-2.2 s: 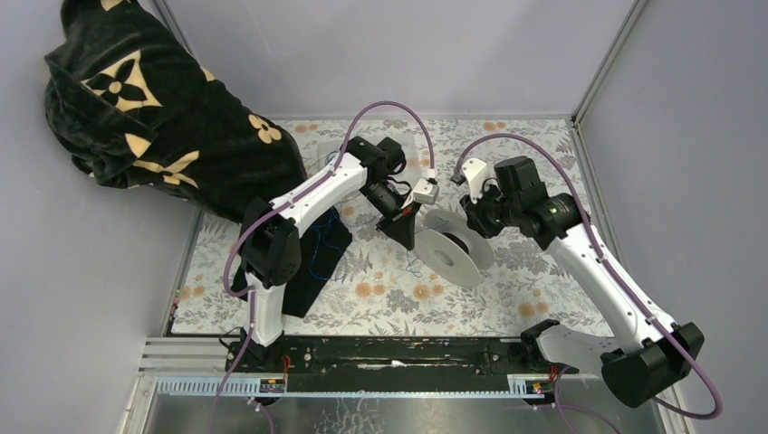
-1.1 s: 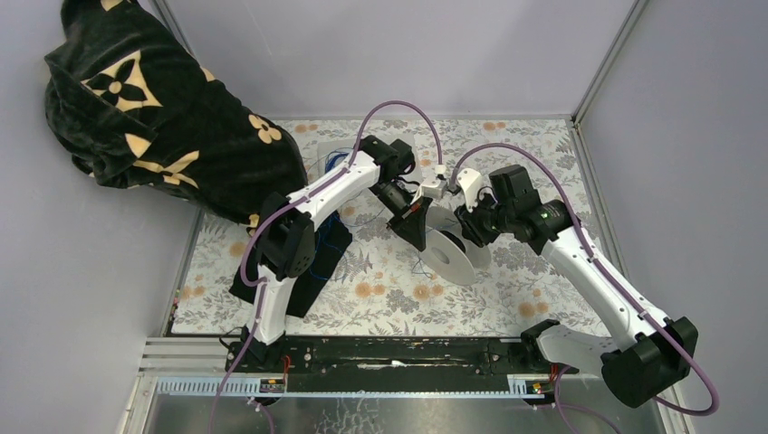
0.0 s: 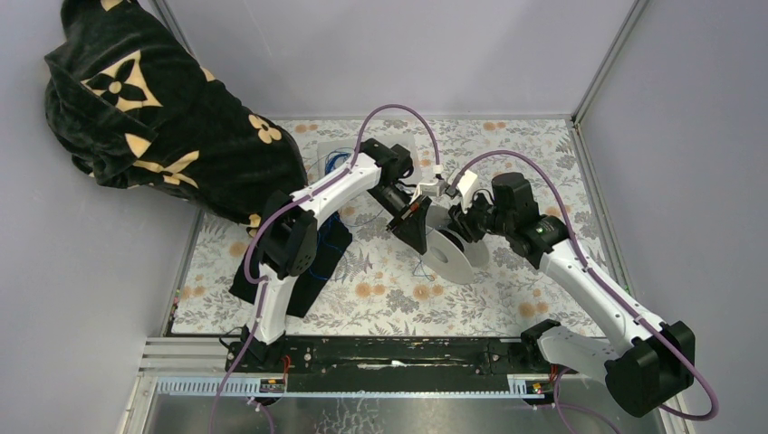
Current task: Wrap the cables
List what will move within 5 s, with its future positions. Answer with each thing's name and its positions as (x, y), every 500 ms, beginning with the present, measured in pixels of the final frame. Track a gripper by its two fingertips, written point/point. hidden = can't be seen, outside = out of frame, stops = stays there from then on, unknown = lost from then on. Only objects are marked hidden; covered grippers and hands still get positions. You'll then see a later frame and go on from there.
white spool: (454, 245) (452, 246) (454, 247) (453, 247) (452, 247) (453, 249) (455, 252) (460, 256) stops
robot's left gripper: (424, 251)/(424, 251) (423, 250)/(423, 250) (420, 242)/(420, 242) (412, 238)/(412, 238) (411, 237)/(411, 237) (411, 239)/(411, 239) (419, 233)/(419, 233) (419, 232)/(419, 232) (427, 233)/(427, 233) stops
robot's right gripper: (448, 225)/(454, 218) (451, 222)/(451, 221) (457, 222)/(457, 222) (458, 222)/(459, 222) (454, 222)/(455, 220) (450, 228)/(454, 223) (449, 229)/(459, 217) (475, 230)/(476, 229) (466, 224)/(466, 224) (466, 229)/(475, 220) (482, 236)/(484, 234)

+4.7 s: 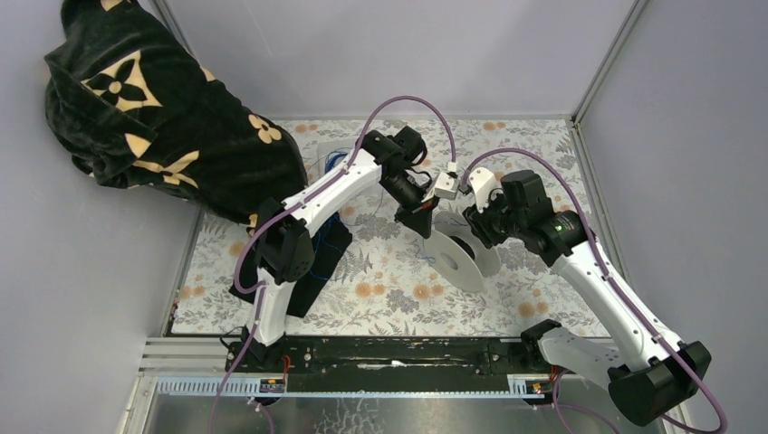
white spool: (462, 253) (464, 255) (461, 251) (460, 249) (460, 249) (460, 250) (461, 252) (465, 251) (465, 240) (460, 220) (457, 199)
thin blue cable: (416, 234) (417, 235) (417, 238) (417, 239) (416, 239) (416, 239) (416, 239) (417, 236) (411, 223) (402, 208) (398, 202)
robot's left gripper: (428, 236)/(428, 236) (431, 237)/(431, 237) (435, 242)/(435, 242) (431, 245)/(431, 245) (431, 245)/(431, 245) (431, 246)/(431, 246) (431, 245)/(431, 245) (432, 241)/(432, 241) (425, 225)/(425, 229) (408, 187)/(409, 203) (400, 201)/(402, 224)
robot's right gripper: (473, 232)/(484, 220) (479, 235)/(480, 234) (474, 234)/(477, 231) (469, 240)/(477, 232) (461, 236)/(472, 223) (455, 232)/(465, 220) (458, 227)/(460, 224) (460, 226)/(461, 225) (463, 217)/(464, 216) (460, 199)/(461, 198) (461, 164)/(462, 163)

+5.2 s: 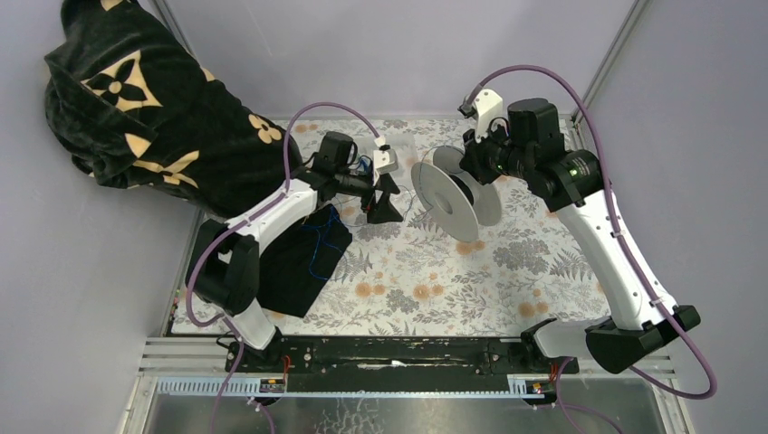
white spool: (456, 193) (459, 185) (467, 172) (477, 172) (484, 188) (484, 168) (484, 145) (483, 124) (493, 124) (503, 129) (484, 168)
thin blue cable: (397, 201) (403, 207) (412, 200) (413, 192) (398, 179) (395, 171) (390, 179) (395, 190) (423, 203) (445, 216) (418, 228)
robot's left gripper: (400, 193)/(404, 218) (405, 206)/(411, 225) (414, 227)/(414, 227) (388, 221)/(388, 221) (359, 173)/(359, 173) (352, 184)/(352, 184) (361, 207)/(361, 207) (370, 223)/(370, 223) (394, 253)/(394, 253) (426, 255)/(426, 255) (459, 228)/(459, 228)
robot's right gripper: (461, 163)/(462, 163) (467, 151)/(467, 150) (483, 142)/(484, 141) (488, 139)/(489, 139) (488, 169)/(488, 169) (494, 148)/(495, 147) (497, 116)/(498, 116) (505, 97)/(506, 97) (522, 94)/(522, 94) (526, 107)/(527, 107) (498, 143)/(499, 143)

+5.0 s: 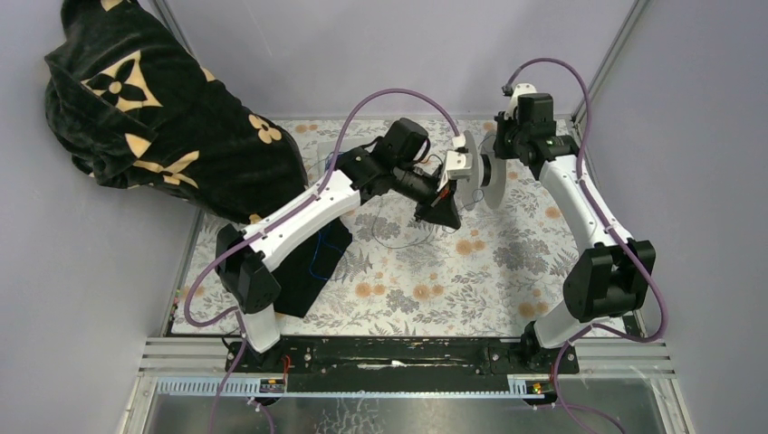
white spool: (482, 170) (470, 188) (474, 206) (465, 212) (458, 188) (456, 160) (462, 163) (464, 168) (468, 157) (472, 146) (476, 136)
thin blue cable: (416, 229) (409, 213) (415, 186) (402, 188) (396, 204) (389, 208) (392, 195) (395, 188) (401, 182) (412, 188) (426, 202)
robot's left gripper: (461, 226)/(461, 226) (451, 179)/(451, 179) (427, 150)/(427, 150) (406, 151)/(406, 151) (401, 177)/(401, 177) (407, 189)/(414, 194) (393, 181)/(405, 195) (398, 175)/(408, 188) (390, 184)/(400, 203) (380, 215)/(384, 227) (394, 258)/(394, 258)
robot's right gripper: (496, 146)/(497, 146) (479, 163)/(480, 163) (480, 182)/(481, 182) (469, 187)/(470, 187) (471, 151)/(471, 150) (473, 132)/(474, 132) (479, 133)/(480, 133) (477, 143)/(478, 143) (482, 134)/(482, 134) (491, 118)/(492, 118) (495, 110)/(496, 110)

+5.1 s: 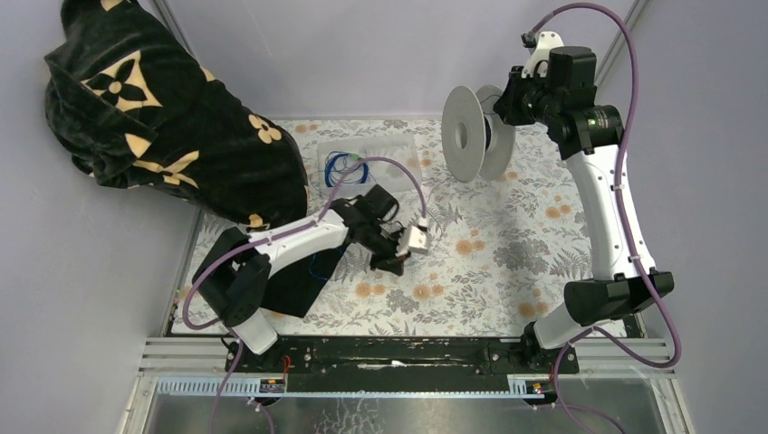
white spool: (478, 133) (477, 159) (470, 199) (463, 197) (455, 196) (456, 161) (459, 141) (463, 147) (459, 175) (453, 195) (450, 201)
thin blue cable: (430, 206) (454, 226) (428, 229) (408, 204) (389, 179) (389, 186) (415, 202) (430, 215) (427, 221) (416, 212) (403, 203)
robot's left gripper: (403, 275)/(403, 275) (443, 278)/(443, 278) (438, 214)/(438, 214) (397, 131)/(397, 131) (364, 124)/(364, 124) (372, 163)/(372, 163) (399, 209)/(399, 209) (436, 225)/(436, 225) (450, 203)/(450, 203) (436, 186)/(436, 186) (415, 168)/(415, 169)
robot's right gripper: (497, 106)/(498, 106) (490, 138)/(491, 138) (477, 174)/(478, 174) (467, 190)/(468, 190) (463, 175)/(464, 174) (471, 132)/(472, 131) (481, 113)/(481, 113) (481, 117)/(482, 117) (465, 154)/(466, 154) (455, 165)/(456, 165) (454, 174)/(454, 173)

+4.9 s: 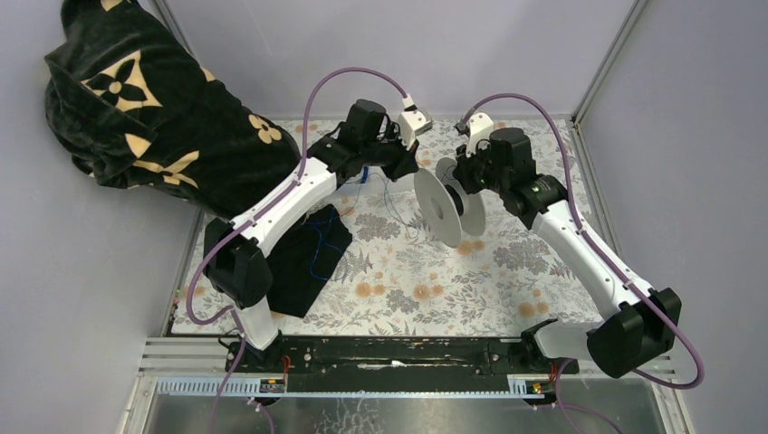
white spool: (450, 201) (448, 201) (452, 192) (455, 168) (459, 167) (461, 167) (464, 166) (466, 156) (468, 144) (468, 151) (464, 175)
thin blue cable: (403, 204) (400, 199) (396, 195) (396, 193) (397, 191) (398, 191) (397, 185) (401, 186) (417, 203) (439, 218) (440, 223)
robot's left gripper: (418, 168)/(418, 168) (401, 174)/(402, 175) (393, 186)/(393, 186) (395, 193)/(395, 194) (392, 193)/(396, 196) (392, 198)/(397, 202) (393, 202)/(395, 203) (394, 206)/(394, 206) (408, 230)/(408, 230) (453, 235)/(453, 235) (462, 210)/(462, 210)
robot's right gripper: (454, 173)/(455, 173) (453, 171)/(453, 171) (459, 161)/(460, 160) (466, 136)/(467, 136) (473, 135)/(474, 135) (474, 135)/(474, 134) (476, 134)/(477, 134) (480, 122)/(481, 122) (487, 111)/(487, 111) (486, 127)/(487, 127) (476, 152)/(477, 152)

